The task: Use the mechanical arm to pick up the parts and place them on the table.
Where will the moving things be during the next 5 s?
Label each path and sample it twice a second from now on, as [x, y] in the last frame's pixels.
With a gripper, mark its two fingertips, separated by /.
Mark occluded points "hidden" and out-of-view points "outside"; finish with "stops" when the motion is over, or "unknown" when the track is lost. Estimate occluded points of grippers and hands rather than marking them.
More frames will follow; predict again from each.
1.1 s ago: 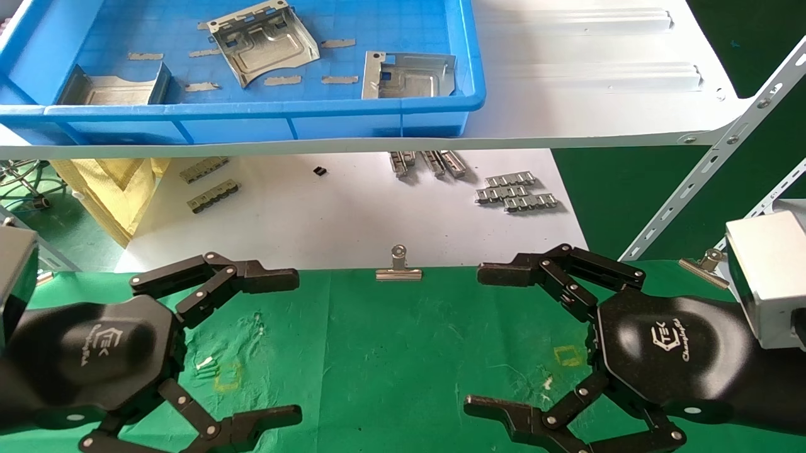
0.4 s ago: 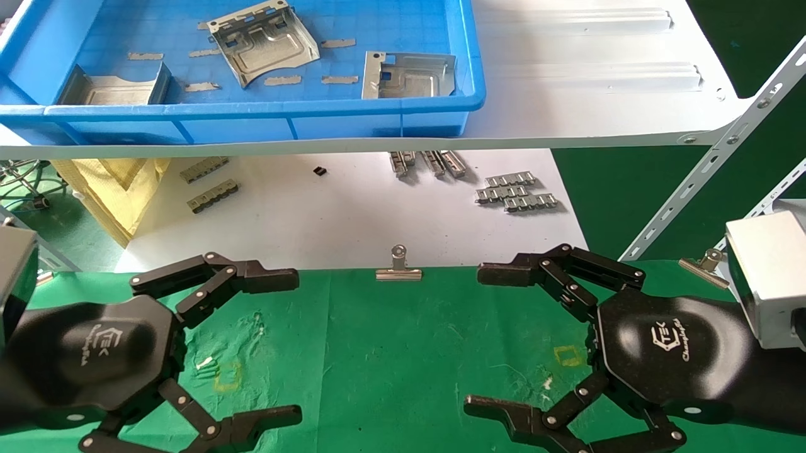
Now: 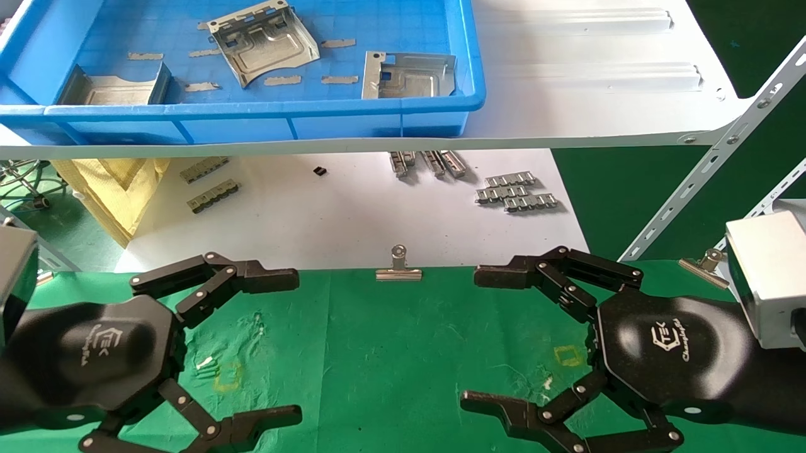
stamped metal bracket: [263, 42] [263, 42] [263, 42] [263, 42] [263, 42] [263, 42] [268, 30] [275, 15] [275, 48] [261, 178] [247, 308]
robot's left gripper: [297, 397]/[294, 286] [297, 397]/[294, 286] [297, 397]/[294, 285] [297, 255]/[281, 163] outside [275, 8]/outside [263, 19]/outside [258, 14]/outside outside [305, 11]/outside [278, 233]/[278, 222]
robot's right gripper: [472, 405]/[475, 278] [461, 385]/[465, 291] [451, 353]/[454, 315] [450, 338]/[451, 329] [450, 336]/[451, 330] [450, 336]/[451, 330] [450, 336]/[451, 330] [450, 341]/[451, 326] [454, 364]/[457, 306] [465, 394]/[469, 285] [473, 408]/[477, 277]

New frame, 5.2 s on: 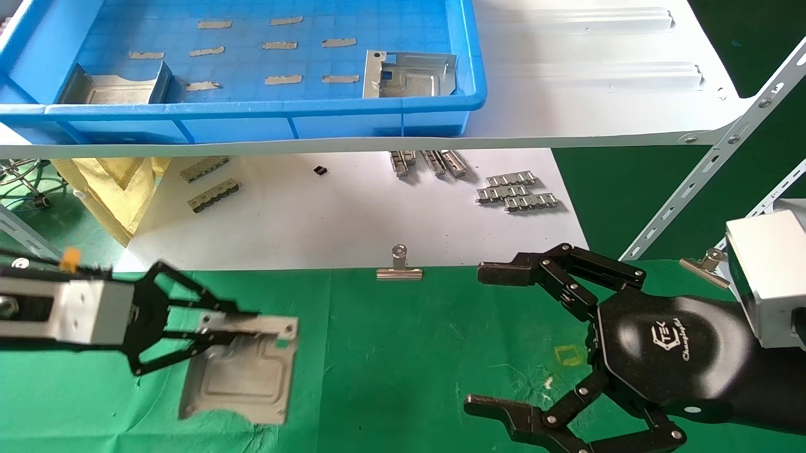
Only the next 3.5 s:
robot's left gripper: [251, 313]/[252, 303] [232, 343]/[234, 334] [232, 307]/[232, 289] [235, 263]/[225, 224] [246, 277]/[232, 219] [267, 293]/[253, 225] [282, 317]/[271, 238] [293, 364]/[287, 266]

